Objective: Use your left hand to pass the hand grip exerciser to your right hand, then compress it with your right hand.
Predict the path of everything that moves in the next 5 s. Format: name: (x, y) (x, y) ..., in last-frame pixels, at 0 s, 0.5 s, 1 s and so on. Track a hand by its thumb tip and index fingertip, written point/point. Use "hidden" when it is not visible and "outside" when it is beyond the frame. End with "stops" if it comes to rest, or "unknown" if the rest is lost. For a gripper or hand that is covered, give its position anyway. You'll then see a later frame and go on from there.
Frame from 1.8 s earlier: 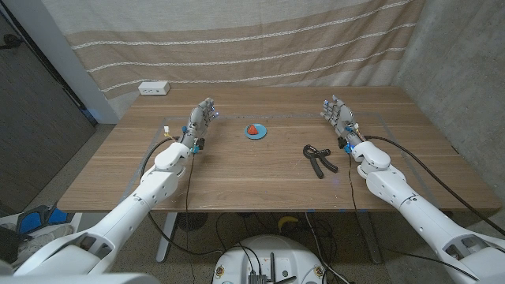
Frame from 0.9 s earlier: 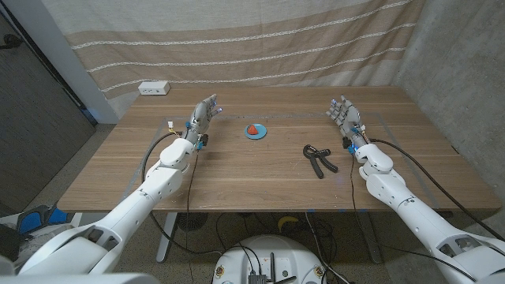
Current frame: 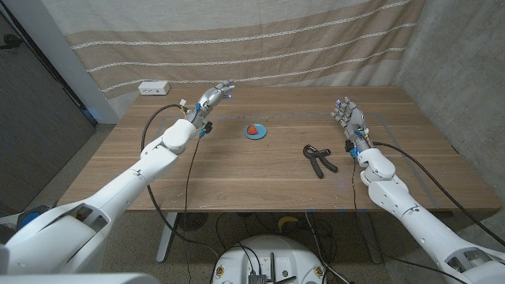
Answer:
left robot hand: (234, 87)/(231, 80) (243, 86)/(241, 77) (255, 89)/(255, 77) (265, 94)/(266, 80) (275, 101)/(278, 86) (283, 109)/(289, 93) (288, 115)/(297, 100) (290, 120)/(302, 107) (289, 126)/(302, 115) (286, 130)/(300, 122) (284, 133)/(299, 128)
right robot hand: (347, 106)/(346, 97) (349, 106)/(348, 96) (350, 106)/(350, 96) (352, 106)/(352, 97) (353, 108)/(354, 98) (356, 109)/(356, 100) (360, 112)/(360, 103) (364, 115)/(363, 107) (367, 118)/(366, 109) (369, 119)/(369, 111) (370, 121)/(370, 112)

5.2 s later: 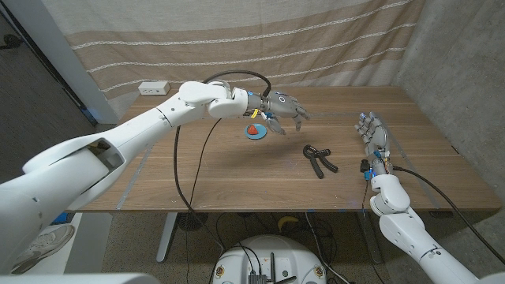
left robot hand: (284, 134)/(298, 130) (284, 138)/(298, 134) (285, 141)/(300, 138) (287, 144)/(301, 141) (289, 148)/(305, 145) (291, 149)/(306, 148) (292, 150)/(307, 148) (294, 151)/(307, 150) (297, 152)/(309, 152) stops

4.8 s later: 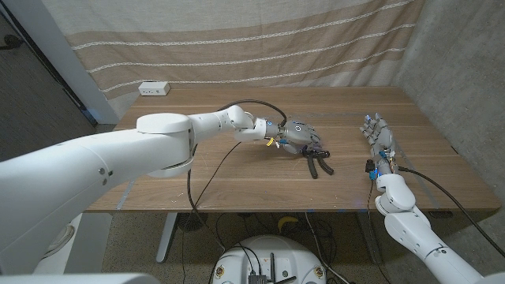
black hand grip exerciser: (316, 159) (319, 155) (321, 153) (321, 152) (322, 146) (323, 138) (325, 129) (326, 119) (328, 113) (330, 108) (332, 104)
left robot hand: (299, 153)/(310, 151) (302, 151)/(310, 149) (304, 150)/(311, 148) (304, 150)/(311, 147) (304, 143)/(313, 139) (305, 135)/(315, 129) (307, 126)/(317, 119) (309, 117)/(318, 109) (311, 112)/(319, 103) (313, 107)/(321, 98) (314, 103)/(322, 94)
right robot hand: (376, 123)/(377, 114) (376, 123)/(378, 114) (377, 123)/(379, 114) (378, 123)/(379, 114) (378, 123)/(380, 113) (377, 121)/(379, 111) (375, 119)/(377, 109) (374, 116)/(376, 104) (376, 111)/(374, 101) (373, 106)/(375, 97) (368, 101)/(378, 94)

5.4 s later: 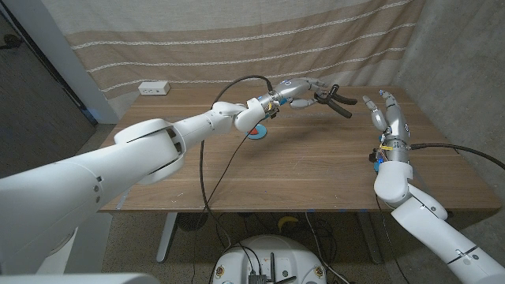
black hand grip exerciser: (335, 100) (337, 98) (339, 97) (341, 95) (343, 93) (344, 91) stops
left robot hand: (316, 100)/(324, 92) (317, 99)/(325, 90) (319, 97)/(327, 88) (320, 95)/(329, 87) (322, 94)/(330, 86) (323, 93)/(331, 85) (325, 92)/(332, 84) stops
right robot hand: (364, 97)/(381, 92) (358, 95)/(377, 87) (353, 94)/(374, 83) (347, 92)/(370, 78) (342, 93)/(367, 76) (336, 93)/(364, 74) (332, 94)/(362, 72) (333, 97)/(361, 74) (334, 100)/(361, 75) (338, 100)/(360, 78) (341, 101)/(359, 81)

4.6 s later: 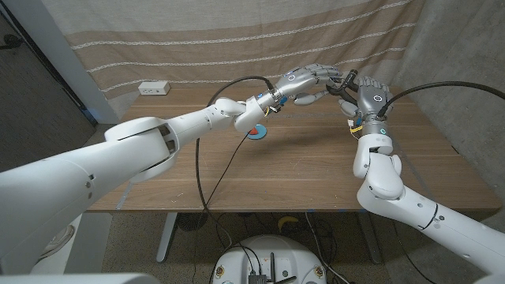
black hand grip exerciser: (347, 90) (347, 89) (348, 89) (349, 88) (347, 87) (346, 86) (345, 85) (345, 84) (346, 82) stops
left robot hand: (327, 92)/(335, 84) (327, 92)/(335, 84) (327, 92)/(335, 84) (327, 92)/(335, 84) (327, 91)/(334, 83) (326, 91)/(333, 78) (325, 92)/(332, 70) (323, 90)/(328, 60) (312, 69)/(312, 44) (294, 48)/(296, 33) (285, 40)/(289, 31)
right robot hand: (339, 100)/(360, 78) (341, 101)/(358, 81) (341, 101)/(359, 81) (341, 100)/(360, 81) (340, 99)/(359, 79) (339, 98)/(359, 78) (338, 97)/(358, 77) (337, 97)/(357, 76) (338, 94)/(358, 74) (339, 92)/(359, 72) (339, 90)/(360, 70)

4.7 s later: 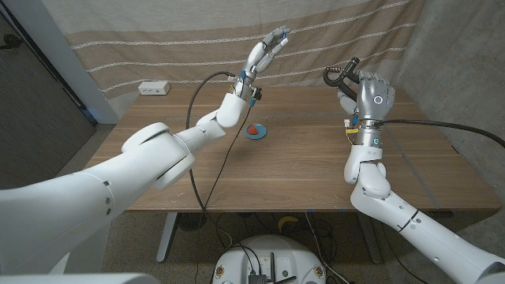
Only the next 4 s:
right robot hand: (339, 91)/(360, 71) (339, 90)/(361, 70) (339, 89)/(361, 69) (339, 87)/(361, 68) (338, 84)/(361, 67) (338, 82)/(361, 66) stops

